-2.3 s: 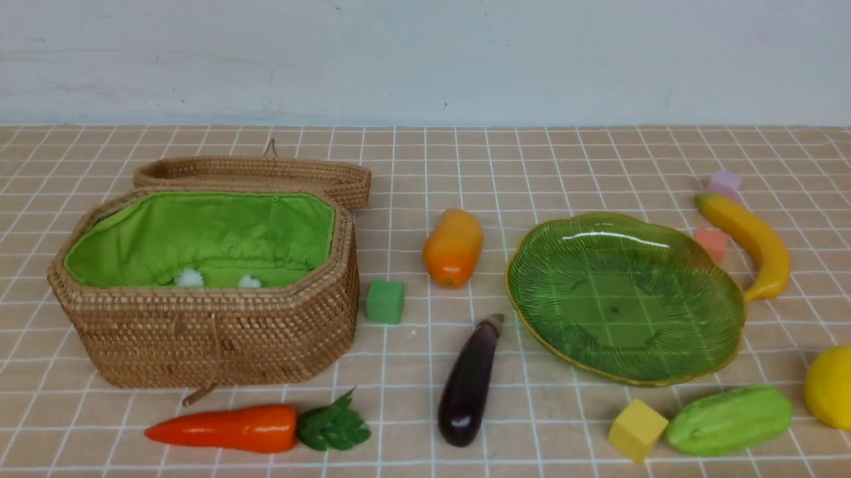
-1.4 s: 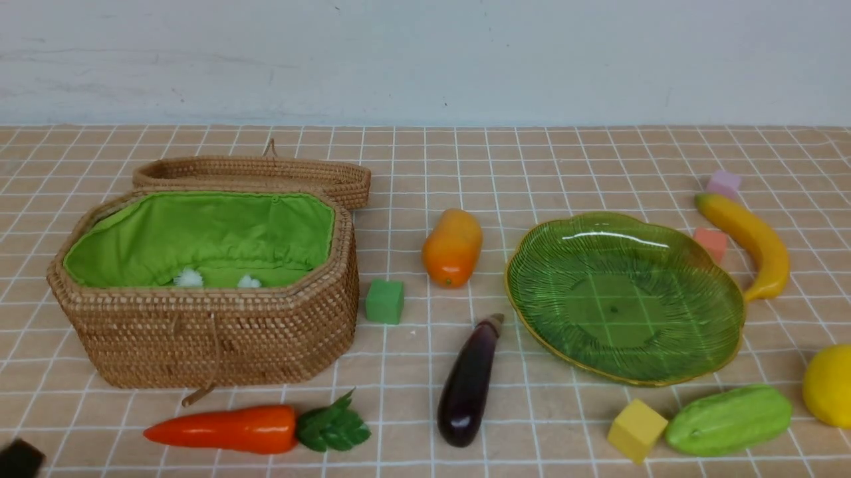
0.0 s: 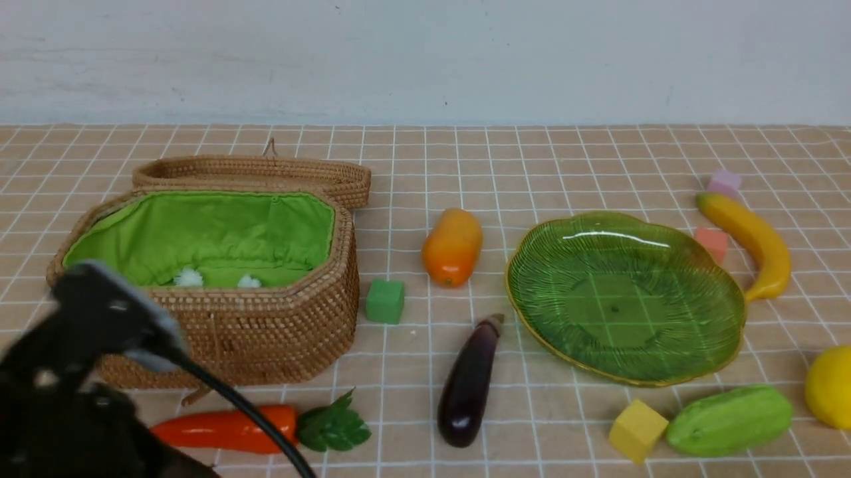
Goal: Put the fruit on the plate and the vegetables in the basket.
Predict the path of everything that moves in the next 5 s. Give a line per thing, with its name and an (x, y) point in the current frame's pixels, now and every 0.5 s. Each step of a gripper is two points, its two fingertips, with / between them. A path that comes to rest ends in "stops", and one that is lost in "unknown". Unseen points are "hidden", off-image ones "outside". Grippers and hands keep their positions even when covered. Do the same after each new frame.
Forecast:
orange carrot with green leaves: (258, 428) (258, 428) (257, 437) (270, 422) (254, 336) (244, 269) (252, 278) stops
purple eggplant: (469, 382) (469, 382) (469, 382) (469, 382) (469, 382) (469, 382) (469, 382) (439, 310) (375, 235) (233, 224) (186, 285)
robot's left gripper: outside (271, 414)/(282, 458) (268, 417)/(268, 475) (278, 412)/(282, 463) (224, 171)/(239, 214) (195, 177)/(236, 240) (458, 326)/(479, 338) (437, 376)/(473, 400) (327, 184)/(351, 229) (197, 173)/(213, 223) (374, 197)/(387, 202)

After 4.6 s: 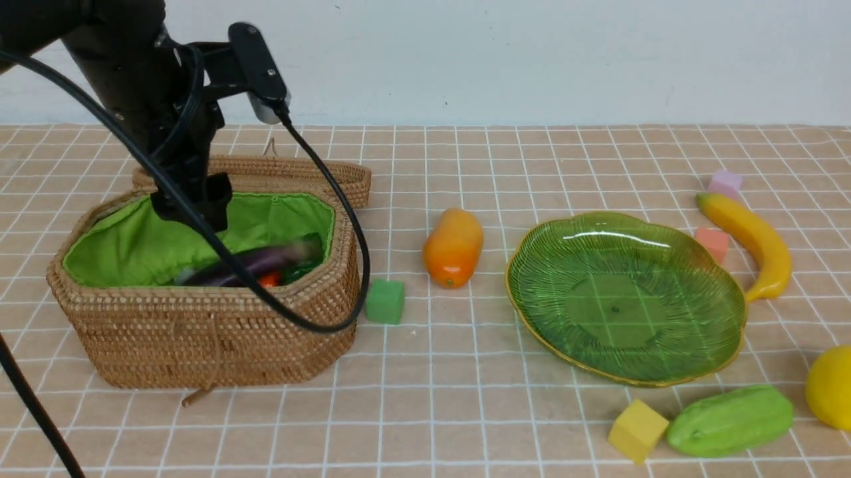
purple eggplant: (243, 267) (171, 290) (157, 295) (157, 295) hidden (157, 295) stops
orange mango: (453, 247) (453, 247) (453, 247) (441, 244) (517, 209) (605, 298) (632, 307) (624, 314) stops
robot's left gripper: (193, 168)/(212, 227) (433, 208)/(435, 208) (436, 213)/(486, 237) (430, 234)/(473, 257) (548, 204)/(597, 235) (591, 266)/(643, 304) (530, 169)/(540, 174) (247, 445)/(247, 445) (132, 474)/(132, 474) outside outside
robot's right gripper: outside outside outside outside outside outside outside (812, 447)/(828, 421) (747, 443)/(750, 386) (740, 468)/(732, 404) outside/(733, 440)

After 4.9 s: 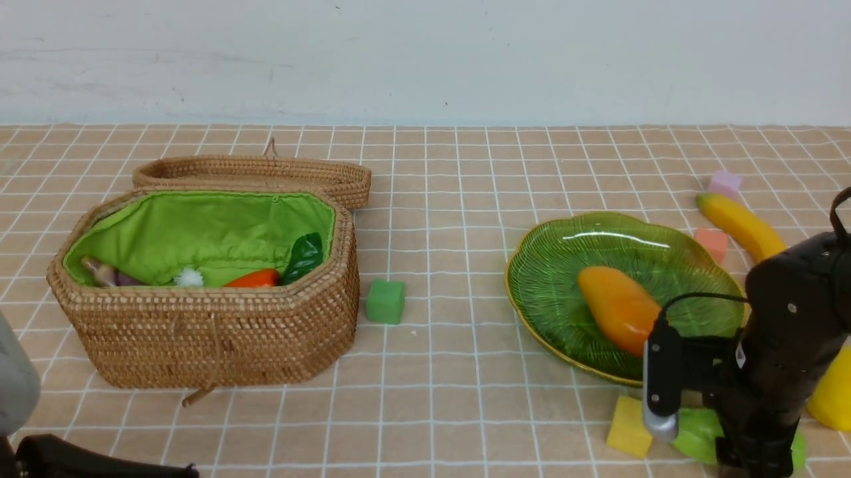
orange mango: (622, 311) (605, 315) (624, 312) (621, 313) (619, 314) stops
green cucumber: (737, 439) (674, 357) (229, 137) (230, 190) (232, 244) (233, 287) stops
yellow lemon: (836, 386) (836, 386) (836, 386) (836, 386) (836, 386) (839, 386) (775, 319) (704, 284) (688, 291) stops
yellow banana: (755, 242) (755, 242) (755, 242) (755, 242) (755, 242) (755, 242) (755, 242) (755, 242) (755, 242) (759, 196) (733, 153)
robot's left gripper: outside (144, 420)/(144, 420) (54, 316)/(54, 316) (113, 339)/(113, 339) (199, 409)/(199, 409) (200, 406)/(200, 406) (201, 400)/(201, 400) (221, 322)/(221, 322) stops
robot's right gripper: outside/(722, 431) (660, 416)/(687, 372) (202, 180)/(241, 142) (317, 154)/(356, 111) (815, 260)/(850, 261) (818, 364)/outside (762, 322)/(829, 348) (661, 278)/(720, 283) (757, 218)/(812, 229) (761, 265)/(795, 273) (732, 175)/(756, 155)

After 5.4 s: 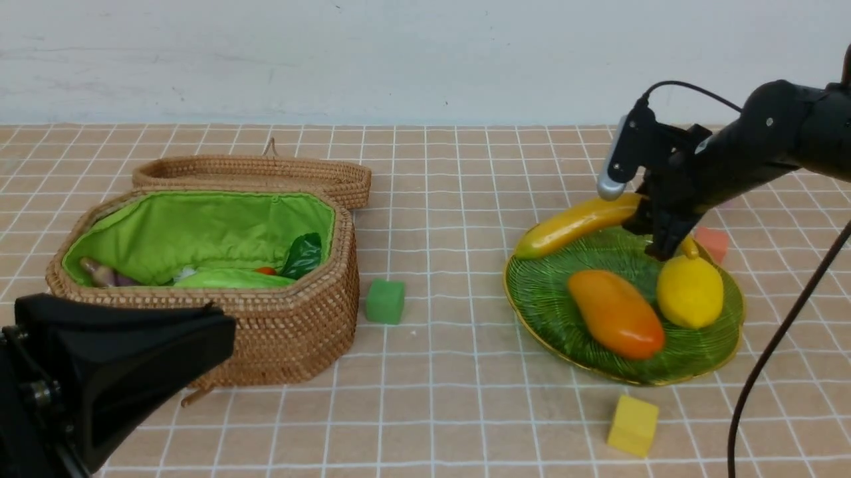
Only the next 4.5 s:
yellow banana: (606, 222) (610, 241) (611, 251) stops
robot's left gripper: (222, 333)/(223, 334) (211, 329)/(211, 329) (124, 442)/(124, 442) outside outside outside outside outside outside outside
robot's right gripper: (629, 228)/(637, 201) (661, 164)/(693, 111) (846, 341)/(846, 341) outside outside outside stops

